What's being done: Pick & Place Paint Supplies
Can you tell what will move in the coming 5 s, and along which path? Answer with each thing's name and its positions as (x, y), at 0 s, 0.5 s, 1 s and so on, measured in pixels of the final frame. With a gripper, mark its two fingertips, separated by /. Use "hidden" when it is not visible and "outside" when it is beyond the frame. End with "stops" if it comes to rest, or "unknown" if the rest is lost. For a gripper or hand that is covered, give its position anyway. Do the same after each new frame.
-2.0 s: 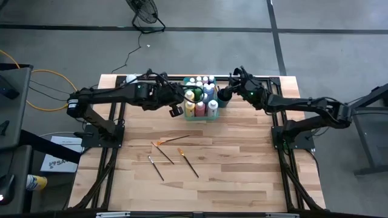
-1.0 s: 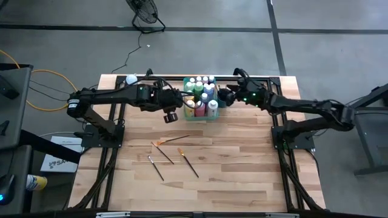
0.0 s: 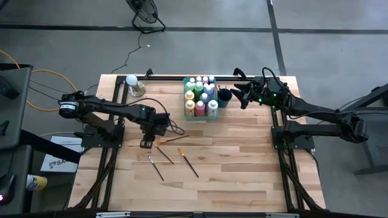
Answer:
fine-tipped black paintbrush: (162, 153) (162, 153) (162, 153) (162, 153) (168, 144) (177, 128) (190, 116) (200, 111) (203, 109) stops
robot's left gripper: (155, 135)/(154, 139) (156, 137)/(154, 141) (155, 140)/(153, 144) (154, 141)/(151, 144) (151, 143)/(150, 143) (153, 135)/(153, 135) (178, 99)/(178, 99) (192, 88)/(192, 88) (196, 86)/(196, 86) stops
robot's right gripper: (230, 89)/(233, 85) (230, 89)/(233, 85) (230, 89)/(233, 85) (230, 89)/(233, 85) (230, 89)/(233, 85) (230, 90)/(233, 86) (227, 98)/(228, 95) (217, 98)/(216, 95) (203, 95)/(202, 93) (199, 97)/(197, 95) (198, 97)/(198, 96)

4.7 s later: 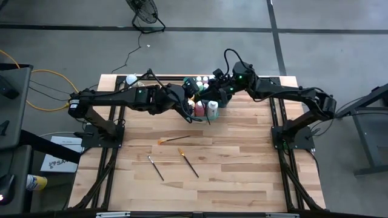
fine-tipped black paintbrush: (203, 109) (203, 108) (204, 108) (221, 79) (227, 81) (227, 87) (224, 92) stops
robot's left gripper: (196, 86)/(196, 86) (196, 86)/(196, 86) (194, 79)/(191, 84) (174, 77)/(176, 86) (171, 86)/(174, 95) (168, 96)/(172, 103) (162, 107)/(166, 114) (159, 128)/(162, 135) (158, 137)/(159, 143) stops
robot's right gripper: (199, 97)/(198, 95) (198, 96)/(198, 96) (198, 96)/(198, 96) (217, 72)/(217, 72) (225, 71)/(225, 71) (228, 78)/(228, 77) (224, 81)/(226, 81) (217, 93)/(222, 90) stops

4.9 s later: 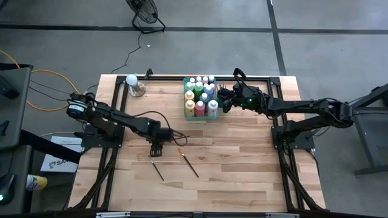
orange fan paintbrush: (173, 139) (173, 139) (173, 140) (177, 132) (192, 117) (204, 113) (210, 113) (211, 114) (210, 112) (209, 111) (212, 103)
robot's left gripper: (160, 139)/(161, 146) (158, 141)/(158, 145) (158, 143)/(158, 143) (164, 138)/(164, 138) (176, 107)/(176, 107) (194, 93)/(194, 93) (202, 92)/(202, 92) (203, 92)/(203, 92) (203, 92)/(203, 92) (203, 92)/(202, 93) (194, 79)/(191, 85)
robot's right gripper: (217, 95)/(221, 92) (217, 96)/(221, 93) (216, 97)/(221, 93) (213, 103)/(215, 99) (213, 105)/(212, 101) (216, 98)/(214, 95) (212, 103)/(210, 102) (206, 104)/(203, 102) (205, 101)/(204, 101) (205, 102)/(205, 102) (207, 97)/(207, 97)

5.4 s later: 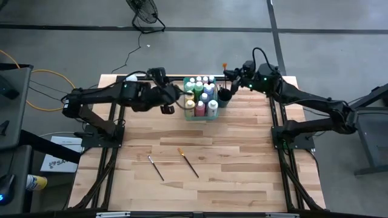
orange fan paintbrush: (225, 81) (223, 79) (223, 83) (223, 88) (222, 91) stops
black paintbrush with silver ferrule: (156, 168) (156, 168) (156, 168) (156, 168) (156, 168) (156, 168) (156, 168) (156, 168) (156, 168) (157, 166) (161, 159)
robot's left gripper: (173, 78)/(175, 87) (169, 92)/(171, 100) (168, 106)/(171, 113) (170, 107)/(173, 114) (169, 107)/(172, 114) (162, 124)/(162, 132) (154, 142)/(150, 149) (154, 152)/(148, 158) (153, 155)/(149, 159) stops
robot's right gripper: (223, 73)/(223, 73) (222, 69)/(222, 69) (222, 74)/(222, 74) (224, 77)/(224, 77) (222, 81)/(224, 80) (222, 83)/(226, 80) stops

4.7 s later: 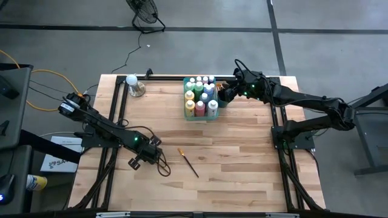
black paintbrush with silver ferrule: (158, 165) (163, 156) (169, 147) (179, 130) (190, 113) (194, 115) (195, 114) (203, 104) (210, 94) (220, 81) (225, 85)
robot's left gripper: (150, 156)/(150, 156) (154, 154)/(154, 154) (159, 137)/(159, 137) (170, 116)/(170, 116) (182, 98)/(182, 98) (187, 99)/(187, 99) (188, 98)/(188, 98) (188, 98)/(188, 98) (184, 87)/(181, 91) (173, 85)/(174, 93) (172, 94)/(176, 102)
robot's right gripper: (222, 84)/(225, 82) (221, 85)/(225, 83) (215, 89)/(217, 87) (212, 94)/(212, 91) (201, 105)/(199, 101) (192, 109)/(189, 105) (190, 108)/(189, 106) (190, 107)/(189, 107) (192, 102)/(192, 102) (217, 71)/(217, 70) (223, 73)/(223, 73)

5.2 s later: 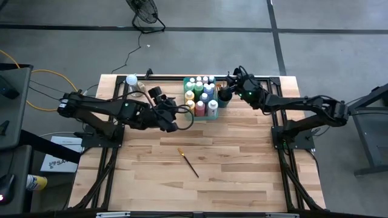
black paintbrush with gold ferrule: (189, 163) (189, 163) (189, 163) (189, 163) (189, 163) (189, 163) (189, 163) (189, 163) (189, 160) (191, 152) (199, 134)
robot's left gripper: (174, 96)/(178, 104) (178, 101)/(182, 109) (179, 105)/(182, 113) (176, 120)/(175, 127) (179, 136)/(175, 142) (181, 142)/(176, 148) (181, 149)/(176, 154) (180, 149)/(177, 152) (178, 152)/(177, 153) (178, 140)/(178, 140) (191, 120)/(191, 120)
robot's right gripper: (225, 76)/(226, 76) (225, 80)/(226, 80) (220, 85)/(225, 82) (221, 93)/(225, 89) (223, 94)/(227, 91) (223, 96)/(227, 93) (223, 97)/(227, 93) (223, 97)/(227, 94) (222, 99)/(226, 95) (221, 103)/(223, 100) (218, 107)/(218, 105)

